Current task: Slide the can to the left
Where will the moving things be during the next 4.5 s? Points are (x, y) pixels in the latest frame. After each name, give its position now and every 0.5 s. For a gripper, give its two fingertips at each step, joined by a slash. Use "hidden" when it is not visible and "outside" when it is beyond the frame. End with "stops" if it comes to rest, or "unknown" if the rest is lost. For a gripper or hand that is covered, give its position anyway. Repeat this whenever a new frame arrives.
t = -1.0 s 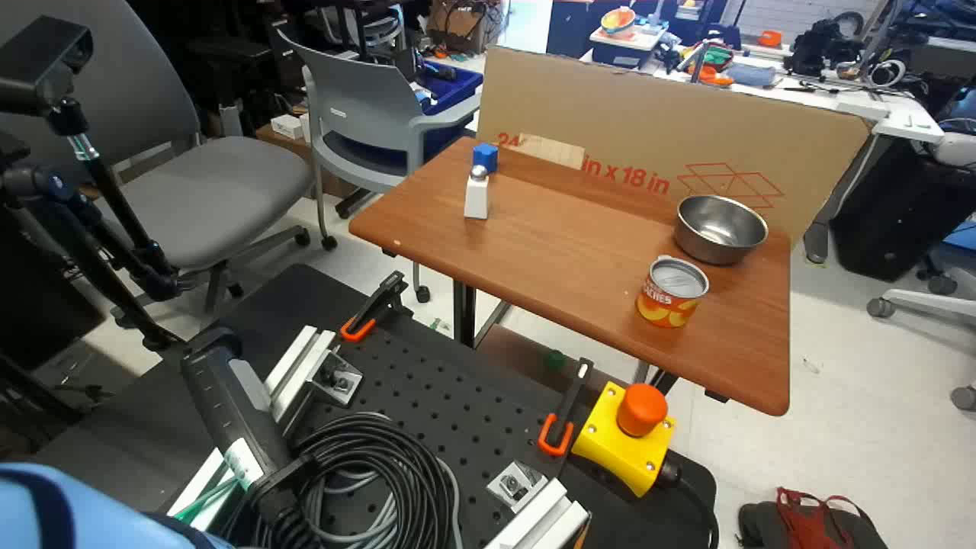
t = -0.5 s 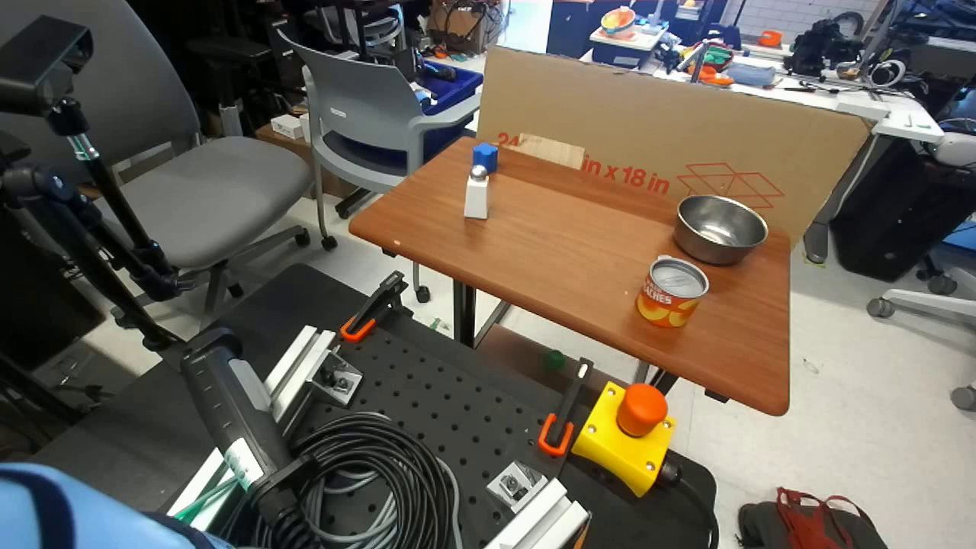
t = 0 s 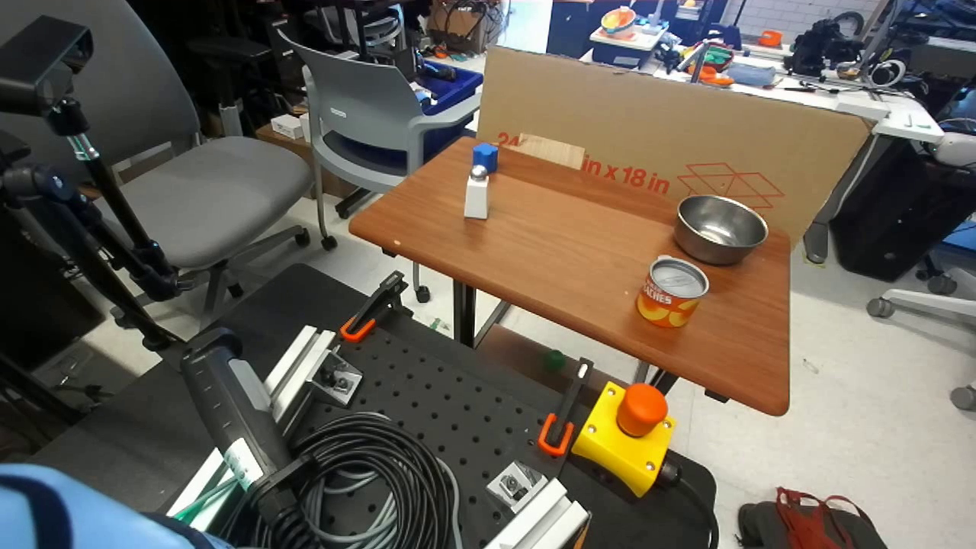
orange peach can: (671, 293) (671, 293) (671, 293) (671, 293) (671, 293) (671, 293) (618, 264) (562, 233) (523, 215) (514, 210)
gripper: outside outside outside outside/(908, 278) (918, 317)/(791, 289) (861, 348)/(751, 323) (806, 335)/(709, 318) (679, 249)/(609, 242) (604, 222)/(544, 216) (626, 186)/(561, 180)

